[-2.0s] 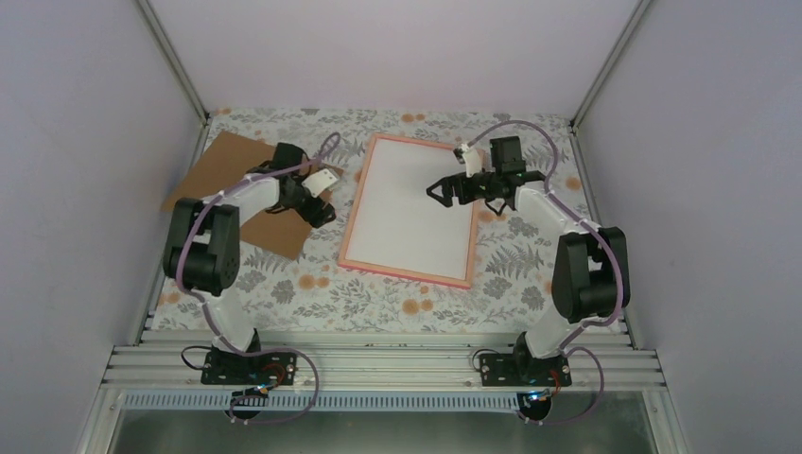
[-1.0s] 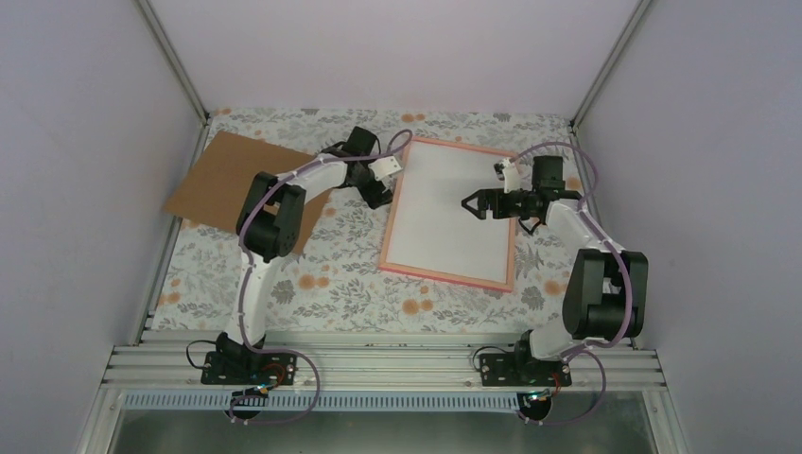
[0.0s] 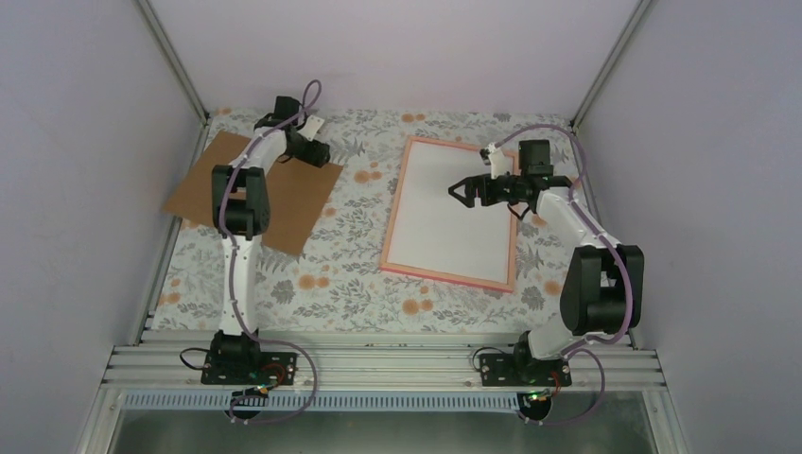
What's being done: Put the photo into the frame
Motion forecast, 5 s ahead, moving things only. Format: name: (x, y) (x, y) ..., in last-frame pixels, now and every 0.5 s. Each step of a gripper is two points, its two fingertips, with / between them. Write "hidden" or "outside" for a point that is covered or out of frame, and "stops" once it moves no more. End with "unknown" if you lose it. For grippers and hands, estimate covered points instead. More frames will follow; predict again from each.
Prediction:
brown backing board: (256, 191) (250, 227) (249, 229) (249, 229) (268, 220) (288, 214) (300, 212) (303, 212) (304, 212) (328, 210) (349, 219)
robot's left gripper: (307, 152)/(329, 161) (329, 217)/(345, 231) (209, 210)/(244, 209) (182, 254)/(216, 242) (205, 233)/(236, 229) (223, 217)/(253, 217) (244, 207)/(271, 208) (244, 208)/(272, 208) (248, 206)/(274, 208) (273, 206)/(298, 211) (294, 209)/(316, 215)
robot's right gripper: (450, 190)/(474, 184) (421, 189)/(443, 180) (362, 207)/(381, 192) (329, 226)/(348, 211) (325, 235)/(344, 222) (333, 236)/(353, 224) (342, 224)/(369, 219) (336, 208)/(364, 211) (338, 208)/(363, 211) (357, 200)/(381, 202) (391, 211)/(408, 216)

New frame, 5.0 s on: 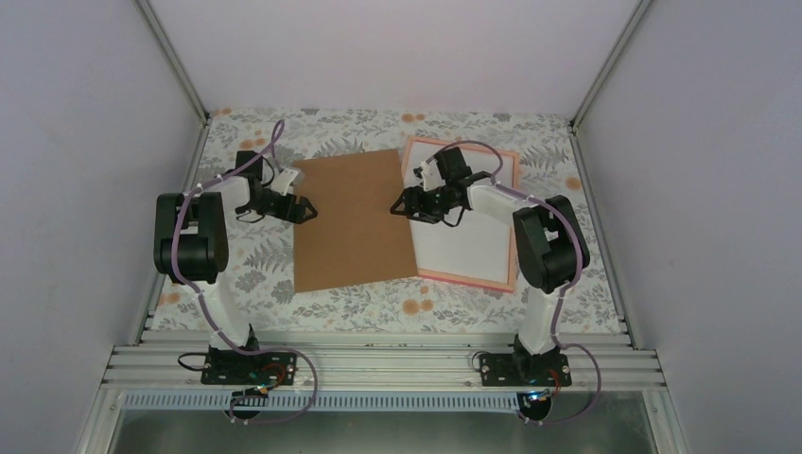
brown backing board: (351, 219) (351, 219) (351, 219) (351, 219) (350, 218) (348, 218) (351, 216) (347, 207) (362, 108) (407, 72) (395, 141)
robot's left gripper: (294, 209)/(316, 215) (294, 209)/(316, 215) (293, 208)/(316, 215) (293, 207)/(316, 212) (293, 207)/(316, 213) (294, 206)/(316, 212) (296, 209)/(318, 215) (286, 186)/(311, 194) (203, 70)/(244, 79) (211, 49)/(245, 56) (225, 58)/(252, 64)
robot's right gripper: (392, 210)/(408, 216) (382, 216)/(399, 221) (386, 215)/(403, 219) (397, 210)/(414, 213) (395, 218)/(408, 223) (393, 216)/(402, 223) (388, 209)/(393, 215) (384, 193)/(384, 194) (398, 104)/(399, 103) (430, 93)/(431, 93) (430, 177)/(431, 176)

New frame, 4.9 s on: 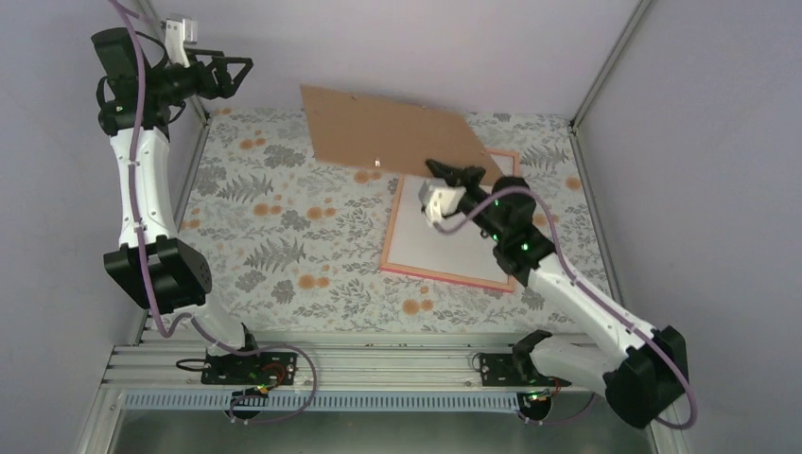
brown backing board: (395, 133) (393, 199) (393, 228) (393, 232) (393, 236) (384, 220) (367, 190) (350, 161) (352, 166) (355, 180) (353, 184)
robot's left gripper: (222, 55)/(250, 62) (293, 107)/(307, 113) (333, 175)/(339, 174) (354, 192)/(356, 193) (357, 189)/(357, 190) (360, 187)/(359, 187) (330, 153)/(330, 153) (307, 127)/(308, 127) (310, 141)/(311, 141) (315, 156)/(315, 155) (315, 159)/(315, 159)
robot's right gripper: (428, 163)/(429, 161) (434, 227)/(433, 227) (433, 257)/(433, 256) (433, 261)/(432, 260) (435, 263)/(434, 262) (434, 256)/(433, 254) (446, 262)/(441, 245) (441, 219)/(460, 177) (484, 194)/(513, 192) (502, 210)/(520, 219) (498, 208)/(509, 213)

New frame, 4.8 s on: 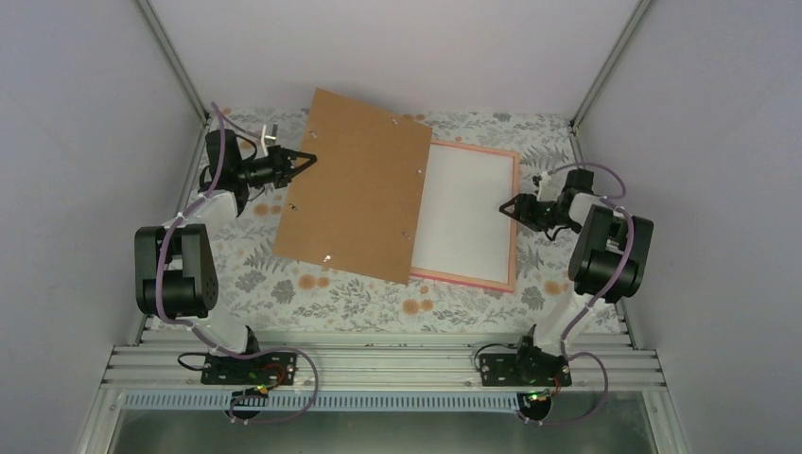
pink picture frame: (455, 212) (453, 211) (451, 210) (439, 210) (415, 211) (415, 211) (415, 211) (415, 211) (419, 212) stops
brown backing board: (357, 187) (345, 179) (333, 171) (327, 169) (345, 181) (381, 188) (394, 194) (408, 200) (416, 201) (420, 206) (424, 212)
robot's left gripper: (315, 159)/(315, 158) (314, 160)/(314, 159) (313, 161)/(313, 160) (268, 142)/(268, 142) (306, 155)/(306, 155) (344, 158)/(345, 158) (363, 166)/(363, 165) (373, 170)/(373, 170) (380, 174)/(381, 173) (376, 186)/(384, 182) (377, 193)/(397, 191)
robot's right gripper: (501, 209)/(514, 217) (492, 210)/(502, 215) (509, 205)/(524, 212) (488, 209)/(501, 213) (467, 213)/(479, 217) (484, 215)/(497, 221) (482, 225)/(495, 231) (482, 227)/(495, 233) (482, 228)/(495, 234) (482, 227)/(494, 233) (477, 225)/(488, 232)

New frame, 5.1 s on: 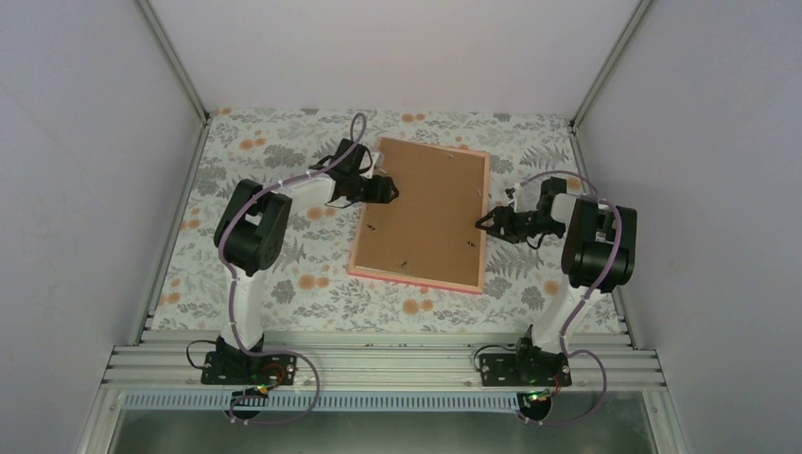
pink picture frame: (425, 214) (422, 214) (409, 212) (399, 211) (398, 212) (393, 218) (393, 218) (402, 227) (414, 248) stops
brown backing board: (425, 213) (422, 214) (409, 212) (399, 211) (398, 212) (393, 218) (393, 218) (402, 227) (414, 248) stops
robot's left gripper: (375, 193)/(398, 194) (365, 180)/(395, 196) (326, 175)/(352, 189) (311, 191)/(332, 205) (321, 210)/(337, 223) (320, 233)/(332, 246) (322, 199)/(332, 204) (339, 220)/(346, 225) (349, 243)/(355, 248) stops
robot's right gripper: (477, 225)/(487, 232) (479, 221)/(490, 227) (456, 216)/(468, 218) (445, 204)/(457, 202) (418, 227)/(429, 223) (416, 238)/(427, 231) (407, 224)/(415, 217) (416, 240)/(423, 234) (427, 256)/(431, 249) (382, 261)/(385, 255) (360, 270)/(362, 262)

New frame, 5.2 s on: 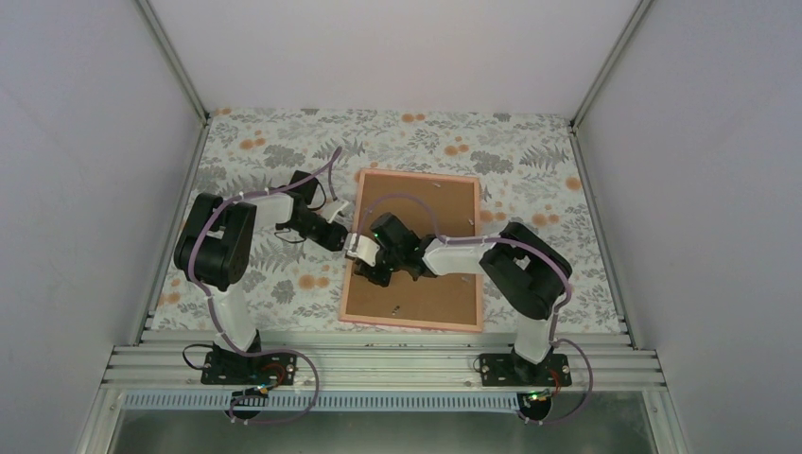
robot's left gripper: (349, 244)/(355, 247) (349, 244)/(355, 247) (342, 240)/(349, 244) (344, 213)/(352, 217) (348, 223)/(356, 225) (351, 223)/(357, 225) (353, 224)/(358, 226) (353, 223)/(358, 225) (348, 213)/(356, 217) (389, 175)/(397, 194) (452, 195)/(455, 208)
robot's right gripper: (355, 273)/(358, 265) (353, 271)/(355, 266) (366, 254)/(371, 243) (380, 204)/(386, 197) (376, 206)/(381, 200) (371, 210)/(375, 203) (364, 212)/(368, 205) (365, 209)/(368, 204) (365, 209)/(377, 198) (446, 187)/(460, 181) (487, 212)/(494, 214)

